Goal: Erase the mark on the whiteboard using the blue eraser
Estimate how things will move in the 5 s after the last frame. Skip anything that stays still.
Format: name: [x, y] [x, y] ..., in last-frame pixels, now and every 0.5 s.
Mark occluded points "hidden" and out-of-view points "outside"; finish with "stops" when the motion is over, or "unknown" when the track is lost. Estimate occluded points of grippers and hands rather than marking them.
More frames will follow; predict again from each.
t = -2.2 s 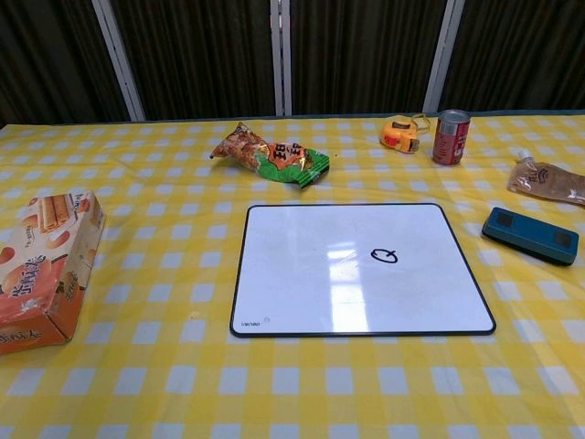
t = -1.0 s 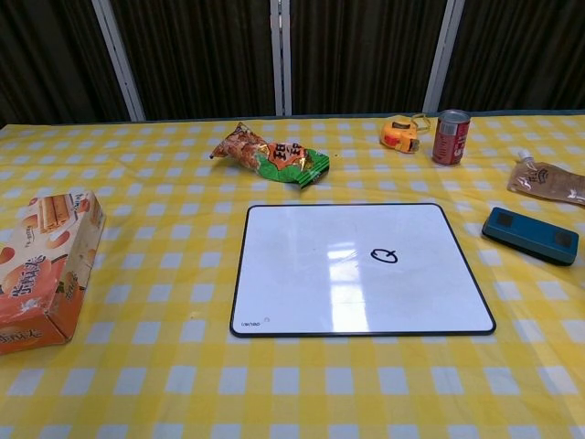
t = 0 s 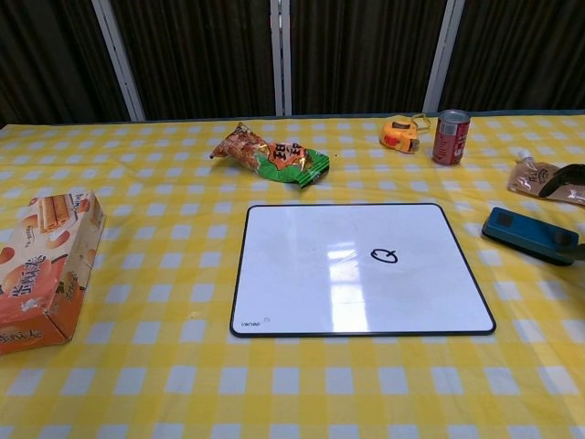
blue eraser: [530, 236] [530, 233] [529, 228] [519, 212] [494, 195] [396, 225] [345, 267] [372, 255] [411, 236] [401, 245] [367, 260]
robot's right hand: [570, 217] [563, 226] [566, 221] [570, 235] [552, 203] [428, 236] [387, 271] [422, 252] [460, 241] [452, 239] [402, 278]

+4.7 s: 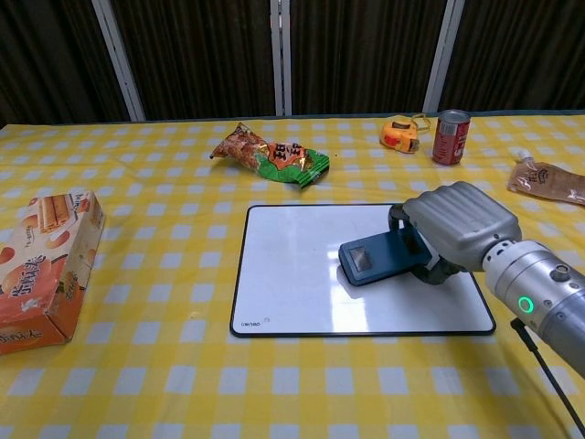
blue eraser: [385, 256] [355, 263] [352, 258] [385, 243] [397, 242] [343, 267] [387, 240] [451, 192] [412, 228] [373, 251] [358, 247]
robot's right hand: [430, 258] [393, 283] [398, 276] [433, 255] [437, 255] [388, 283] [434, 252] [495, 204] [470, 235] [410, 271] [395, 276]

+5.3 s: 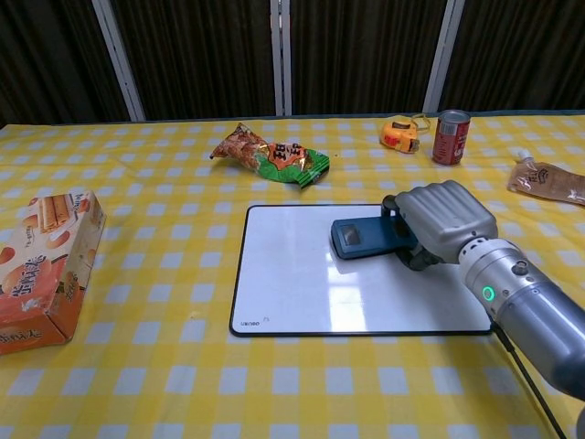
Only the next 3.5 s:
blue eraser: [375, 237] [398, 239] [378, 246] [412, 224] [501, 190] [566, 196] [569, 241] [558, 263]
robot's right hand: [422, 260] [436, 261] [399, 288] [455, 243] [541, 191] outside outside outside

